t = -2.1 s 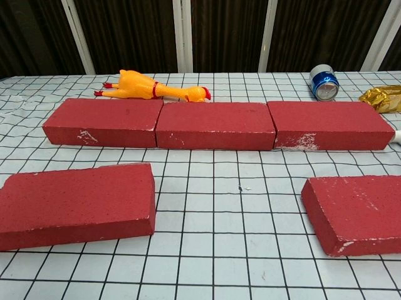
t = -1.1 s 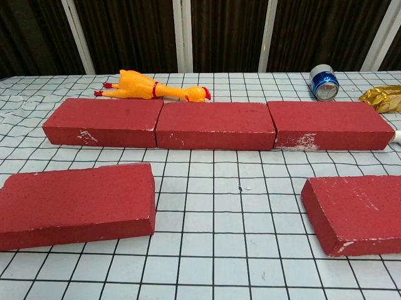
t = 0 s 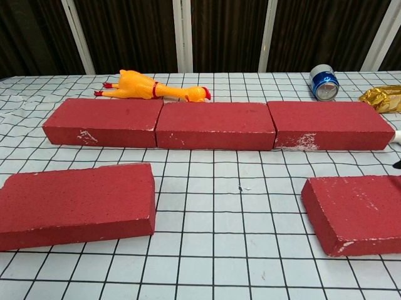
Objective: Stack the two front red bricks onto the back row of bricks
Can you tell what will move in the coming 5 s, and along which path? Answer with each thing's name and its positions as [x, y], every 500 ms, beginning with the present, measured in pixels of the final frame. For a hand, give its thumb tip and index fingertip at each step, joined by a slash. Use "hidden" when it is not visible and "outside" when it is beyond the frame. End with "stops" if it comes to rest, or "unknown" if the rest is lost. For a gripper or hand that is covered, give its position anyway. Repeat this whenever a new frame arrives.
red brick with white scuffs: [393, 214] [392, 213] [388, 211] [388, 211] [388, 211] [388, 198] [383, 136] [353, 89] [303, 92] [292, 100] [282, 104]
right robot hand: [400, 241]/[393, 166] [400, 246]/[368, 173] [400, 241]/[355, 166] [400, 239]/[348, 166] [397, 240]/[340, 166] [394, 229]/[341, 162] [387, 163]/[346, 103] [350, 108]/[322, 59] [293, 108]/[272, 64] [281, 116]/[261, 75] [272, 120]/[252, 80]

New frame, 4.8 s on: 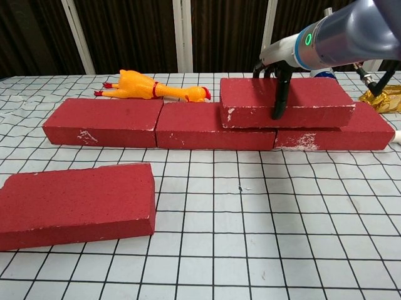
red brick with white scuffs: [285, 103] [277, 106] stops
right robot hand: [275, 119]/[255, 78] [267, 122]/[248, 82] [266, 121]/[247, 82] [266, 122]/[247, 83] [267, 123]/[248, 84] [268, 123]/[250, 83] [270, 113]/[252, 71] [306, 90]/[285, 43] outside outside outside

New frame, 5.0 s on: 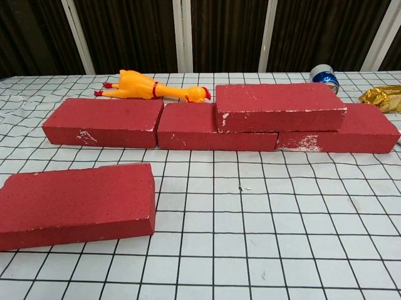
red brick: [66, 207] [66, 207] [66, 207] [66, 207] [66, 207] [66, 207] [67, 207] [68, 203] [71, 185] [85, 134] [98, 100]
left robot hand: outside [0, 178]/[2, 107] [0, 216]/[46, 143] [17, 226]/[69, 152] [33, 230]/[88, 156] [41, 235]/[95, 161] [39, 237]/[89, 165] [41, 233]/[90, 162] [43, 213]/[90, 143] [56, 158]/[101, 98] [72, 116]/[116, 68]

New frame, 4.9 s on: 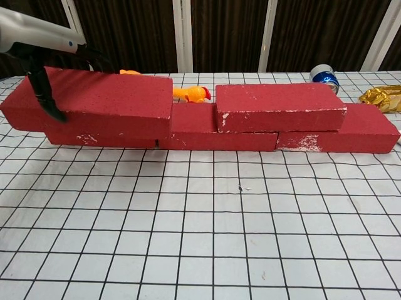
red brick: [92, 104] [121, 82] [136, 85] [137, 87] [145, 91] [149, 96] [152, 99] [154, 102] [156, 104] [156, 106] [156, 107]
left robot hand: [65, 120]/[113, 72] [98, 99]/[130, 54] [115, 97]/[135, 56] [117, 97]/[149, 61] [123, 102]/[155, 64] [127, 107]/[160, 70] [130, 111]/[163, 75] [132, 112]/[165, 77] [134, 114]/[167, 80] [135, 117]/[167, 82] [134, 118]/[167, 83]

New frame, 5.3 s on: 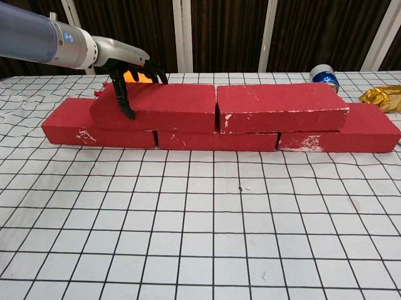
left robot hand: [133, 118]/[167, 83] [133, 118]/[167, 83] [134, 116]/[169, 81] [132, 114]/[166, 76] [111, 101]/[146, 61] [52, 98]/[82, 61] [39, 124]/[76, 87] [44, 139]/[85, 103] [51, 144]/[91, 106] [55, 146]/[95, 106] [51, 144]/[93, 108]

